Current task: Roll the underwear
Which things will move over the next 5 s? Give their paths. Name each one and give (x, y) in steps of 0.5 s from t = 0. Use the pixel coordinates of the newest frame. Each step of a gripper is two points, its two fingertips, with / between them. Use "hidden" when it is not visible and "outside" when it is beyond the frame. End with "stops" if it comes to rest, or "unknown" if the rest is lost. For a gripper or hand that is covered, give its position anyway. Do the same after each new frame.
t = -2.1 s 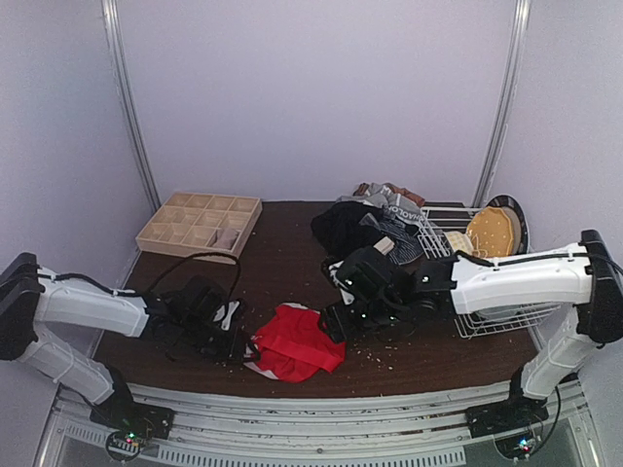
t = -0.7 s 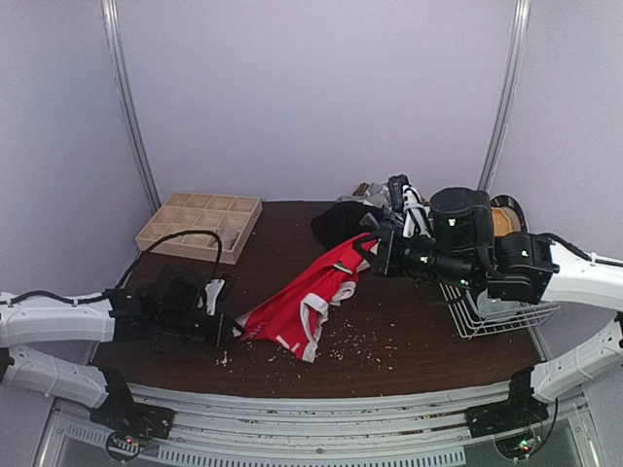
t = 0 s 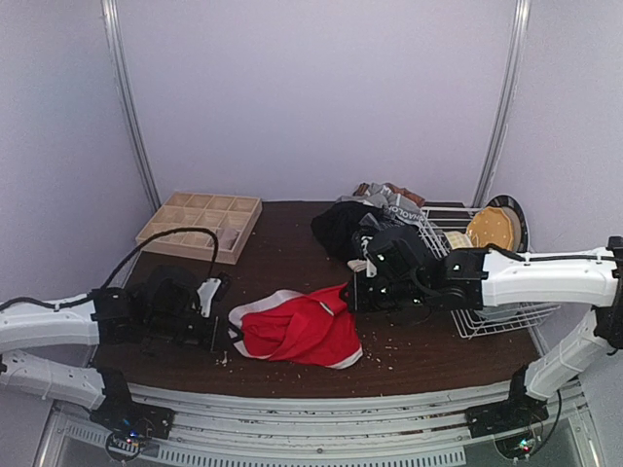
red underwear with white trim: (300, 327) (263, 284) (296, 309) (305, 316) (305, 315) (313, 307) (329, 304) (330, 305) (331, 306) (327, 301) (311, 249)
left gripper: (241, 338)/(242, 335) (219, 253)/(220, 249) (254, 279)/(255, 276) (269, 283)/(271, 280) (274, 280)/(276, 276) (287, 267)/(289, 263) (317, 274)/(322, 266) (313, 288)/(317, 279) (306, 297)/(309, 288) (293, 290)/(296, 285) (240, 213)/(241, 209)
right gripper: (341, 296)/(340, 292) (311, 285)/(310, 281) (341, 334)/(340, 329) (328, 347)/(324, 338) (312, 341)/(308, 329) (336, 320)/(333, 311) (380, 311)/(379, 305) (378, 313)/(378, 306) (378, 314)/(378, 306) (377, 299)/(377, 292) (376, 226)/(376, 221)

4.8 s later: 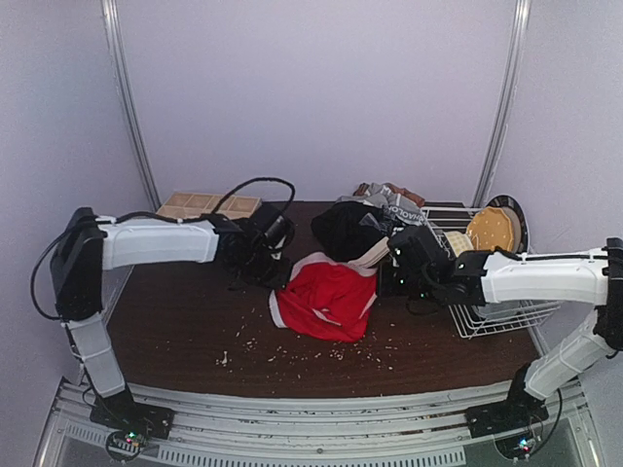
red underwear with white trim: (324, 298) (320, 277) (326, 299) (324, 300) (322, 300) (311, 307) (304, 316) (304, 315) stops
left gripper: (286, 284)/(288, 280) (225, 287)/(229, 276) (223, 339)/(229, 322) (244, 331)/(249, 314) (287, 311)/(293, 295) (269, 295)/(272, 288) (258, 300)/(263, 292) (268, 297)/(274, 284) (270, 288)/(274, 280) (278, 316)/(282, 310) (285, 349)/(290, 341)
right gripper: (377, 286)/(376, 280) (383, 284)/(382, 277) (382, 333)/(379, 324) (372, 340)/(368, 330) (355, 335)/(350, 323) (309, 367)/(306, 360) (306, 352)/(301, 343) (322, 357)/(317, 348) (304, 368)/(301, 361) (310, 359)/(306, 349) (330, 361)/(326, 350)

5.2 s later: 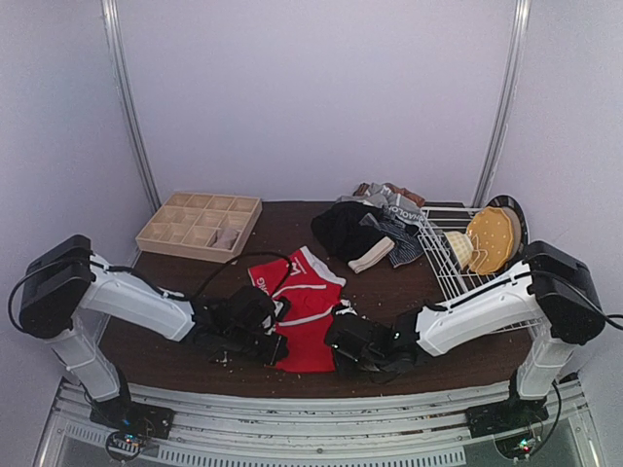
red underwear with white trim: (302, 311) (302, 312) (302, 312) (302, 312) (304, 319) (304, 327) (303, 325) (303, 318) (300, 313) (297, 307) (295, 304)
left gripper: (284, 358)/(289, 350) (276, 367)/(280, 356) (270, 374)/(272, 362) (281, 370)/(285, 362) (275, 374)/(277, 369) (272, 381)/(273, 377) (271, 364)/(272, 361) (265, 324)/(266, 322) (261, 306)/(262, 303) (259, 290)/(260, 287) (258, 285)/(259, 283)
right gripper: (336, 366)/(332, 356) (336, 368)/(332, 359) (336, 371)/(332, 362) (336, 370)/(333, 363) (342, 376)/(341, 371) (347, 383)/(346, 379) (347, 360)/(346, 356) (335, 313)/(334, 309) (316, 286)/(315, 283) (298, 263)/(297, 260) (296, 262)/(295, 259)

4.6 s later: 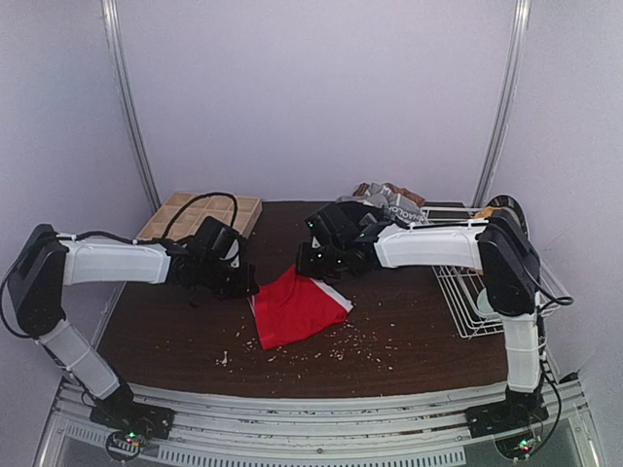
red underwear with white trim: (296, 306) (295, 304) (293, 303) (293, 303) (293, 303) (294, 302) (314, 320) (318, 328) stops
left gripper: (258, 291)/(259, 288) (258, 283)/(259, 280) (254, 288)/(255, 285) (250, 281)/(255, 272) (273, 283)/(277, 276) (281, 289)/(284, 284) (301, 317)/(303, 313) (296, 328)/(300, 320) (296, 330)/(300, 323) (295, 335)/(299, 328) (297, 297)/(303, 289)
right gripper: (297, 265)/(296, 262) (295, 261)/(294, 258) (295, 269)/(294, 266) (291, 262)/(286, 256) (303, 285)/(299, 279) (317, 304)/(314, 298) (334, 302)/(332, 298) (340, 299)/(336, 293) (332, 334)/(328, 327) (343, 359)/(339, 350) (335, 356)/(331, 346)

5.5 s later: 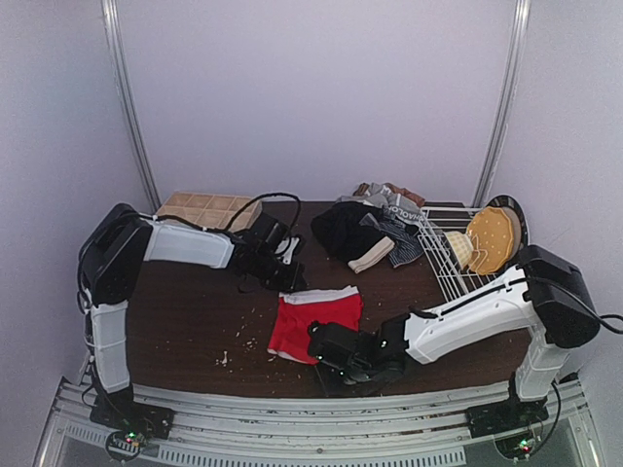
red underwear with white trim: (315, 327) (313, 310) (309, 323) (309, 323) (309, 323) (309, 323) (309, 323) (308, 327) (305, 332) (302, 337) (301, 338)
left gripper: (302, 291)/(308, 285) (291, 307)/(294, 303) (285, 339)/(288, 335) (269, 330)/(274, 321) (282, 341)/(287, 333) (286, 348)/(290, 342) (286, 348)/(288, 345) (282, 330)/(284, 327) (272, 341)/(274, 338) (259, 357)/(262, 353) (258, 357)/(263, 349)
right gripper: (320, 380)/(316, 369) (340, 342)/(338, 336) (344, 321)/(342, 315) (362, 318)/(357, 310) (337, 339)/(332, 330) (340, 340)/(337, 334) (342, 340)/(341, 336) (337, 335)/(336, 332) (337, 348)/(336, 345) (340, 371)/(338, 365) (340, 371)/(337, 361)

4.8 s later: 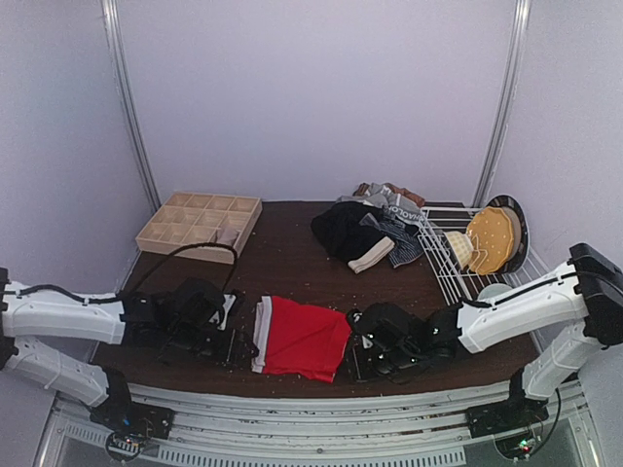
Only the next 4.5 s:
left gripper: (253, 358)/(259, 349) (270, 355)/(273, 349) (278, 350)/(281, 345) (276, 351)/(281, 343) (281, 324)/(285, 318) (284, 301)/(288, 296) (283, 288)/(290, 282) (274, 294)/(280, 287) (266, 298)/(271, 292) (262, 297)/(266, 292)
right gripper: (347, 373)/(344, 361) (325, 368)/(322, 360) (316, 366)/(313, 360) (327, 362)/(321, 352) (337, 343)/(332, 335) (344, 324)/(341, 317) (344, 309)/(340, 300) (347, 313)/(342, 305) (348, 319)/(346, 314) (350, 322)/(349, 318)

